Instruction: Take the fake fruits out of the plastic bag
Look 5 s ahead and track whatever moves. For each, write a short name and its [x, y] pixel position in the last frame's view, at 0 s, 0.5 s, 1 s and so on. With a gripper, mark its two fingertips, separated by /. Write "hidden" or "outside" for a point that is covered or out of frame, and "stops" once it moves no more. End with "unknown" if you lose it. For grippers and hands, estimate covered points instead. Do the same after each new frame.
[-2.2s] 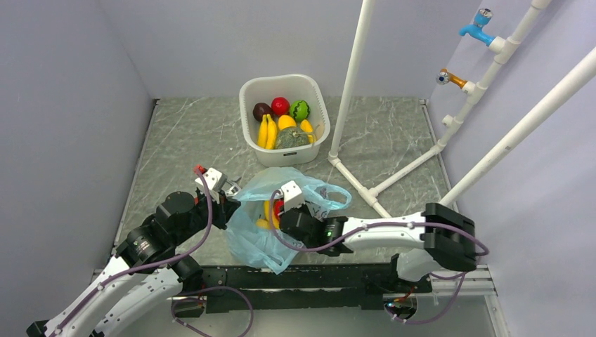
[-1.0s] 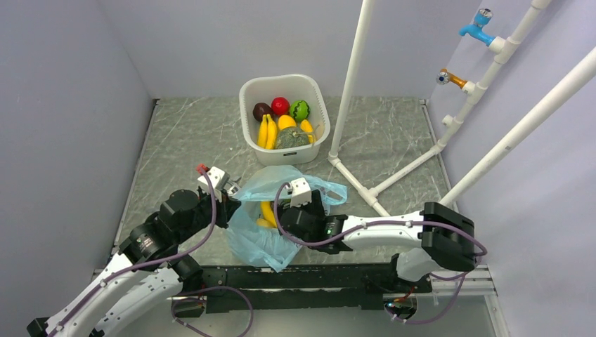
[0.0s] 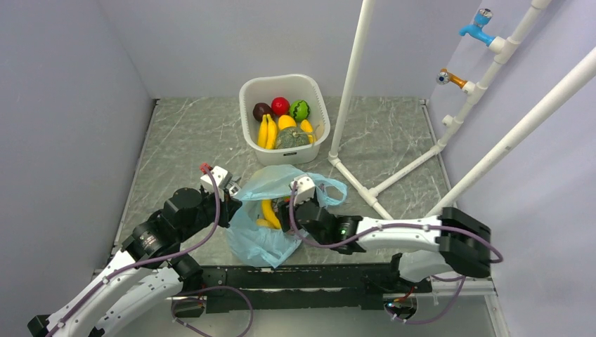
red pomegranate: [290, 207] [286, 191] [284, 155] [283, 121] [275, 123] [265, 132] stops
single yellow banana: [270, 215] [271, 214] [271, 214] [272, 215] [272, 215] [272, 215] [272, 215] [269, 215] hidden hidden [258, 215]
robot's right gripper: [278, 211]/[297, 202] [274, 204]/[291, 191] [277, 125]/[300, 120] [276, 107]/[296, 105] [273, 121]/[300, 115] [280, 171]/[305, 157] [276, 214]/[282, 207] [278, 214]/[290, 205] [254, 231]/[272, 212] [250, 232]/[267, 211] [263, 221]/[265, 220]

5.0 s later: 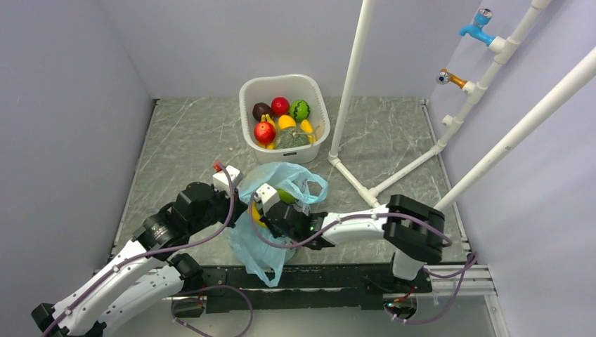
light blue plastic bag: [273, 217] [281, 210] [283, 216] [282, 217] [275, 220] [272, 219] [269, 219] [271, 220] [274, 219] [274, 224] [264, 228]
round pale yellow fruit: hidden hidden hidden hidden [283, 229] hidden hidden hidden hidden [271, 234] [260, 241]
single yellow banana: [258, 215] [262, 209] [265, 215] [278, 219] [279, 216] [276, 217] [274, 218] [271, 218] [268, 218] [262, 218] [259, 218]
robot's left gripper: [247, 206]/[247, 206] [247, 206]/[247, 206] [236, 207]/[257, 214] [251, 194]/[274, 203] [248, 172]/[248, 172] [217, 187]/[242, 195] [230, 214]/[252, 213] [248, 216]/[250, 216] [237, 229]/[237, 229] [242, 236]/[242, 236] [237, 229]/[237, 229]
robot's right gripper: [265, 220]/[266, 219] [279, 204]/[281, 202] [268, 223]/[290, 207] [289, 243]/[300, 233] [287, 269]/[289, 267] [257, 268]/[275, 250] [268, 233]/[282, 224] [270, 235]/[283, 226] [306, 221]/[320, 218] [264, 237]/[277, 227] [249, 272]/[257, 262]

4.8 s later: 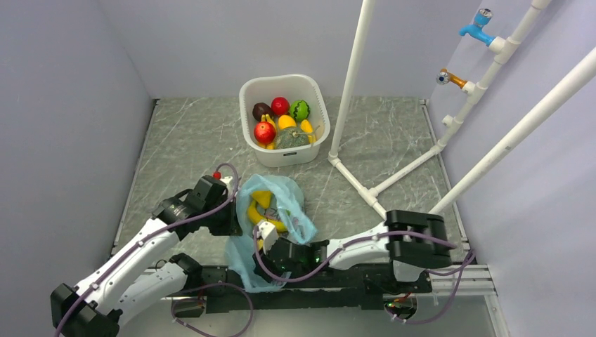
round pale yellow fruit: [264, 243] [254, 237] [256, 232] [257, 228] [256, 228] [261, 221] [281, 163] [284, 125] [277, 115] stops
robot's left gripper: [241, 232]/[241, 232] [231, 221]/[231, 221] [227, 228]/[227, 228] stops
robot's right gripper: [254, 270]/[262, 260] [238, 262]/[252, 245] [250, 247]/[269, 232] [254, 250]/[273, 235] [254, 248]/[269, 236] [258, 238]/[271, 224] [284, 165]/[301, 159] [279, 126]/[297, 123] [278, 142]/[304, 135] [301, 188]/[323, 177] [251, 258]/[265, 233]

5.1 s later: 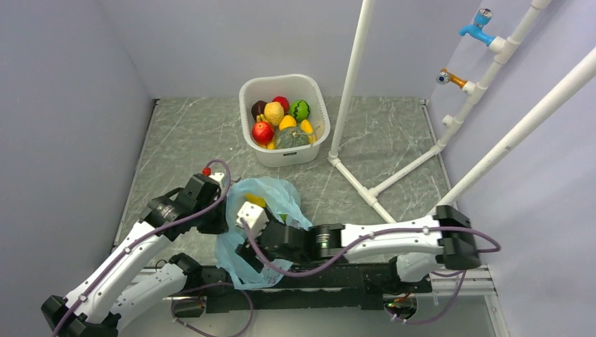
single yellow banana: hidden hidden hidden hidden [250, 229] [250, 225] [257, 183] [269, 120] [272, 102] hidden hidden
robot's right gripper: [243, 254]/[257, 230] [253, 236]/[264, 220] [259, 237]/[268, 221] [260, 233]/[265, 224] [262, 239]/[266, 229] [260, 245]/[263, 234] [263, 208]/[267, 199] [272, 135]/[282, 131] [275, 108]/[284, 105] [295, 108]/[302, 105] [286, 117]/[302, 111]

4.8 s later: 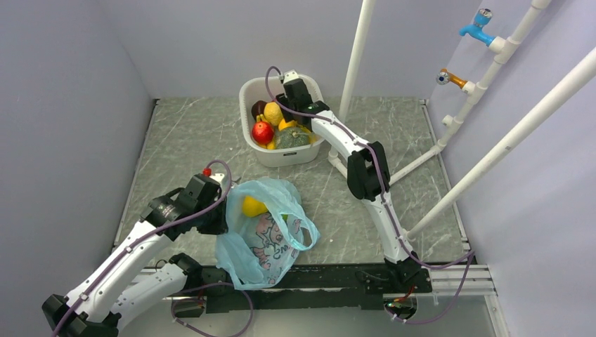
green apple: [287, 215] [287, 215] [287, 215] [287, 215] [287, 215] hidden hidden hidden hidden hidden [259, 238]
robot's left gripper: [227, 229]/[227, 229] [227, 229]/[227, 229] [227, 229]/[227, 229] [227, 229]/[227, 229] [227, 229]/[227, 229] [221, 227]/[221, 227] [219, 220]/[219, 220] [225, 228]/[225, 228] stops
robot's right gripper: [289, 115]/[303, 109] [272, 137]/[292, 125] [300, 220]/[312, 207] [260, 241]/[267, 226] [260, 241]/[264, 234] [264, 234]/[271, 221] [263, 232]/[276, 209] [280, 210]/[295, 190] [279, 208]/[292, 191] [276, 218]/[290, 199] [269, 240]/[282, 219]

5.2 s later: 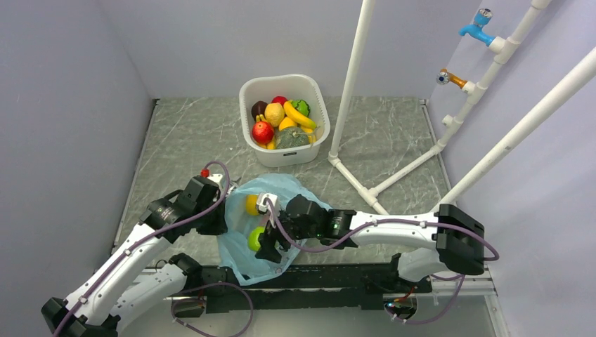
green apple: [259, 238] [264, 216] [290, 150] [293, 117] hidden [258, 105] stops
robot's right gripper: [256, 254]/[264, 231] [251, 234]/[261, 209] [282, 154]/[309, 145] [274, 125]/[298, 119] [258, 114]/[279, 108] [250, 120]/[273, 112] [261, 123]/[285, 115] [282, 162]/[307, 151] [273, 231]/[284, 204] [246, 239]/[257, 224] [247, 232]/[268, 212]

